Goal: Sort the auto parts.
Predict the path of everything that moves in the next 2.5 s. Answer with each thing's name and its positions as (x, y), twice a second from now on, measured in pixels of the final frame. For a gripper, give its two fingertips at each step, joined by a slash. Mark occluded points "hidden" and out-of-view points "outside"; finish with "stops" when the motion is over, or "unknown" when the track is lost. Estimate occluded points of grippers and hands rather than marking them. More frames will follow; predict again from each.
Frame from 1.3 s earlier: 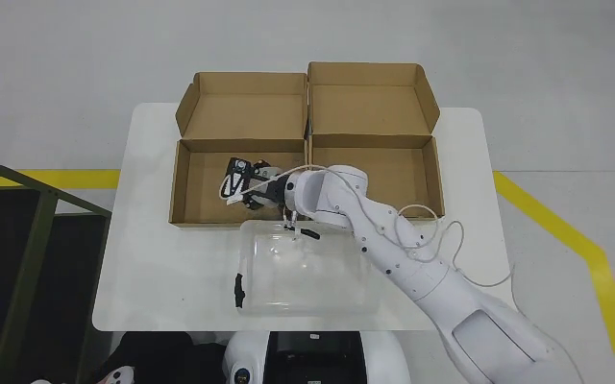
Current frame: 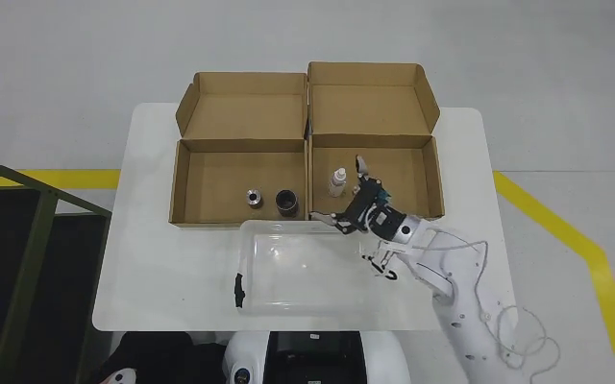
robot's right gripper: (310, 216)/(351, 159) (368, 218)/(421, 172) (422, 229)/(485, 193) (429, 234)/(492, 198) stops

